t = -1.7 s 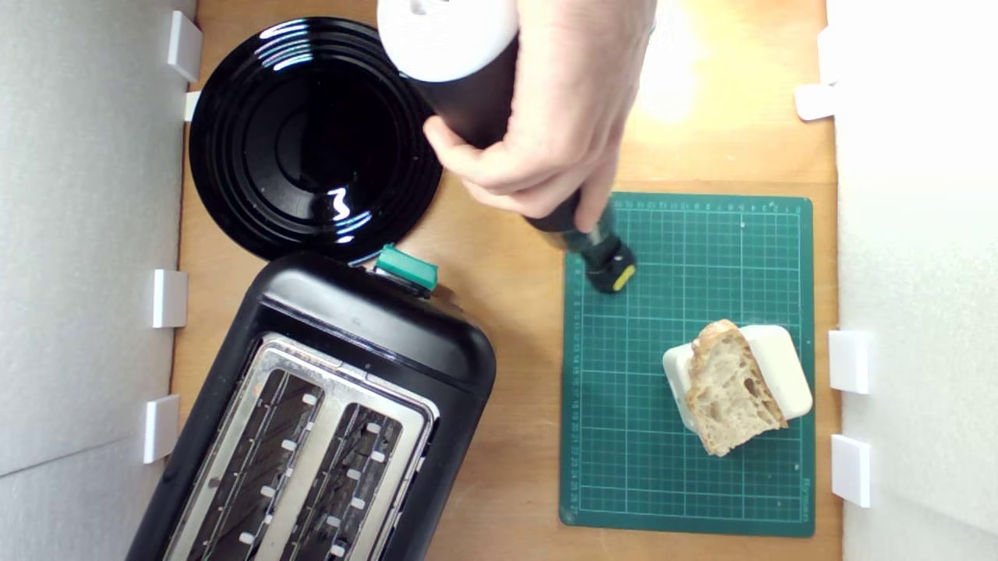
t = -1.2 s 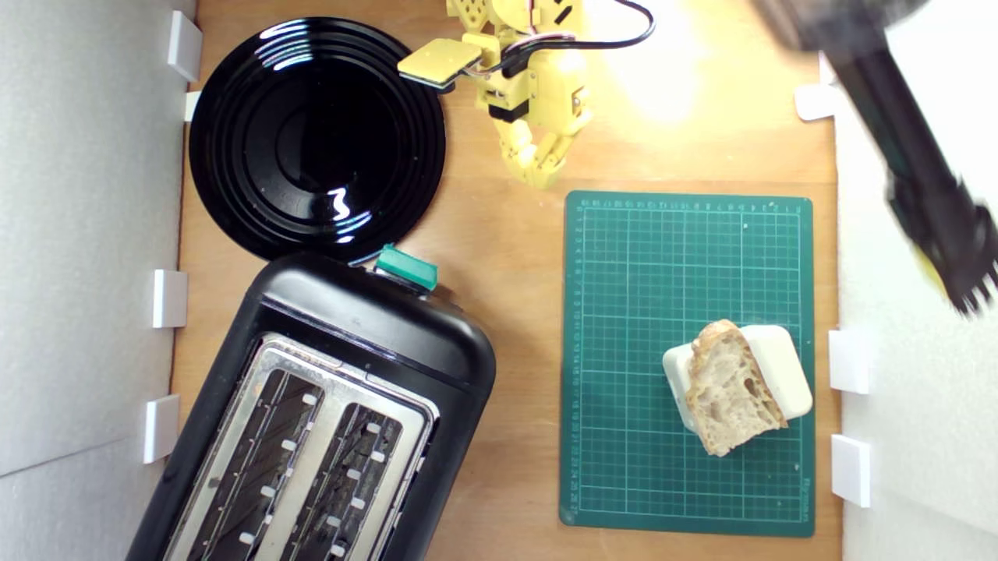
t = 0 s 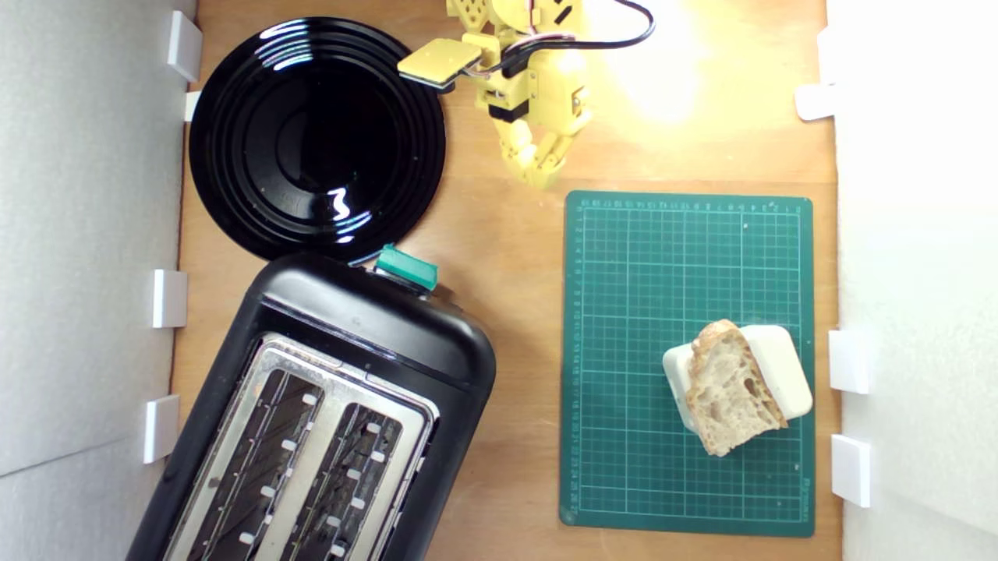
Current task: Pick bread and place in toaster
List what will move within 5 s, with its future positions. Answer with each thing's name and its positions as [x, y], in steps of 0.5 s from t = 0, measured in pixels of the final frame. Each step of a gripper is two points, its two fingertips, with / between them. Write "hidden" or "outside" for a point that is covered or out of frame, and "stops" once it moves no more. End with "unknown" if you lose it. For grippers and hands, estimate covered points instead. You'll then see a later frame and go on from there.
yellow robot gripper: [532, 181]/[541, 185] [532, 181]/[541, 185] [532, 183]/[542, 187] [536, 192]/[545, 197] [568, 210]/[577, 215] [610, 231]/[620, 237] [648, 250]/[659, 256] [661, 262]/[671, 267] [651, 281]/[662, 288] [671, 282]/[687, 288] [672, 296]/[699, 305]

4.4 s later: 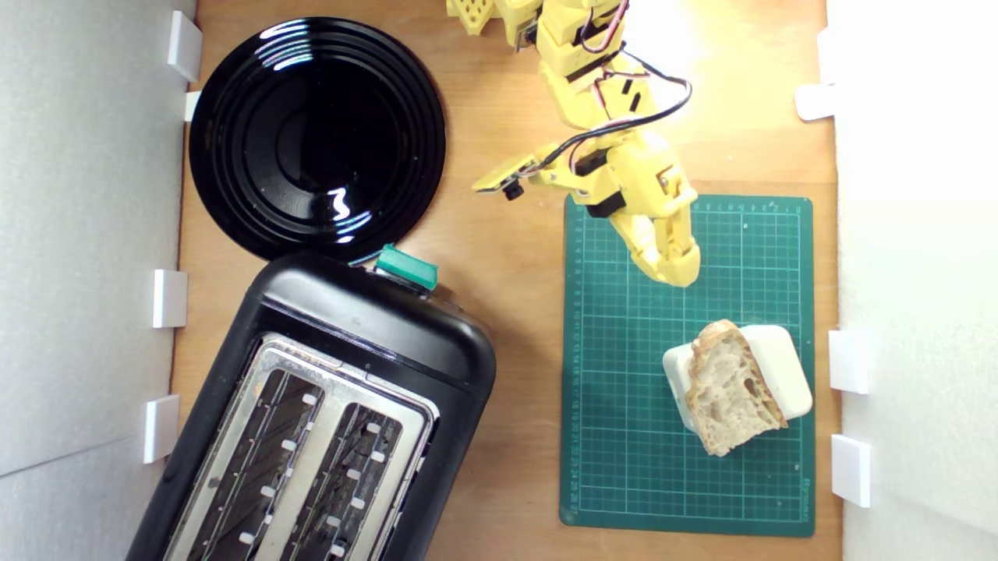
slice of bread: [733, 391] [733, 391] [733, 391] [733, 391] [733, 391] [733, 393] [733, 394] [740, 396] [768, 410] [853, 405] [814, 377]
yellow robot gripper: [671, 279]/[685, 285] [672, 293]/[697, 302] [674, 307]/[709, 318] [675, 318]/[712, 332] [683, 329]/[719, 343] [692, 333]/[729, 344] [698, 337]/[737, 348] [703, 341]/[734, 349] [725, 347]/[753, 354] [788, 333]/[826, 337] [738, 296]/[792, 284]

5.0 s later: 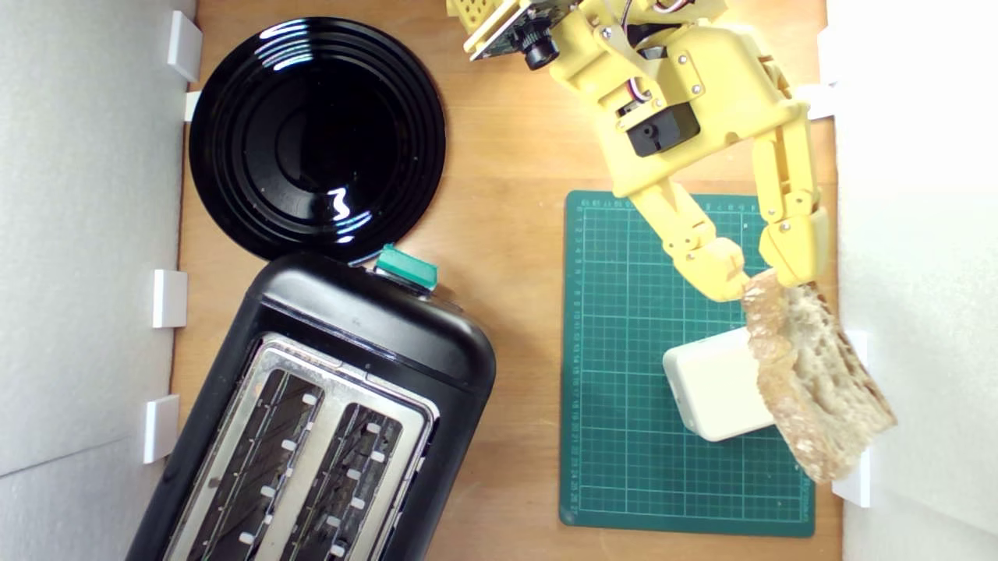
slice of bread: [814, 377] [717, 385] [615, 365] [512, 344] [418, 327] [348, 318] [300, 326] [268, 348] [250, 357] [255, 364] [260, 395]
yellow robot gripper: [738, 296]/[792, 284] [643, 296]/[713, 285] [557, 270]/[627, 268] [472, 245]/[541, 250] [393, 227]/[460, 242] [333, 224]/[395, 247] [295, 231]/[352, 259] [268, 251]/[324, 282] [251, 268]/[305, 300] [254, 279]/[308, 311] [256, 314]/[310, 344]

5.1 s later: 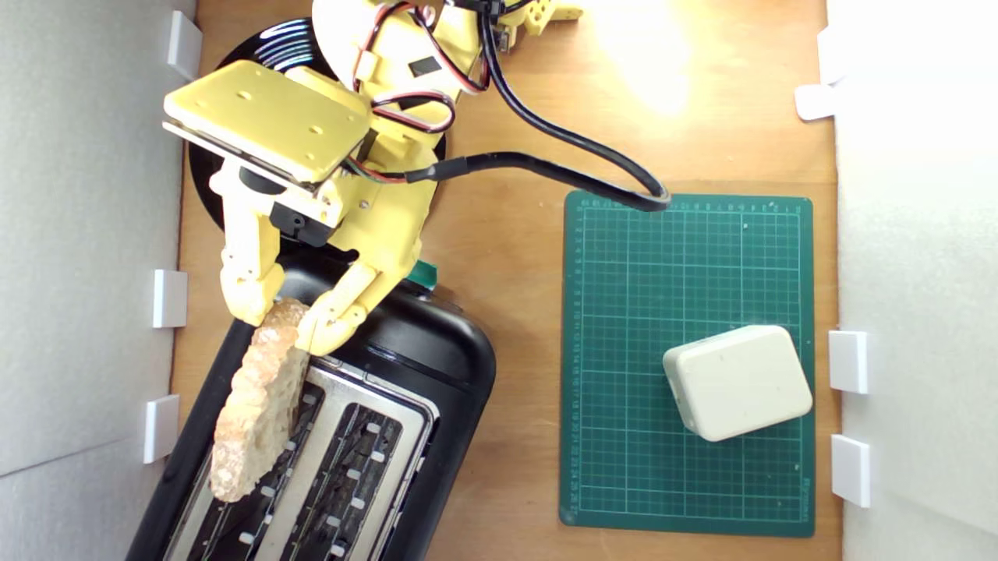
slice of bread: [260, 402] [253, 438] [253, 464] [260, 463] [273, 472] stops
yellow robot gripper: [256, 323]/[310, 352] [248, 360]/[302, 388] [248, 393]/[301, 419] [253, 382]/[310, 411] [253, 362]/[313, 394] [332, 327]/[395, 362] [586, 262]/[647, 271] [582, 195]/[622, 198] [554, 171]/[564, 175] [519, 181]/[530, 184] [523, 183]/[533, 187]

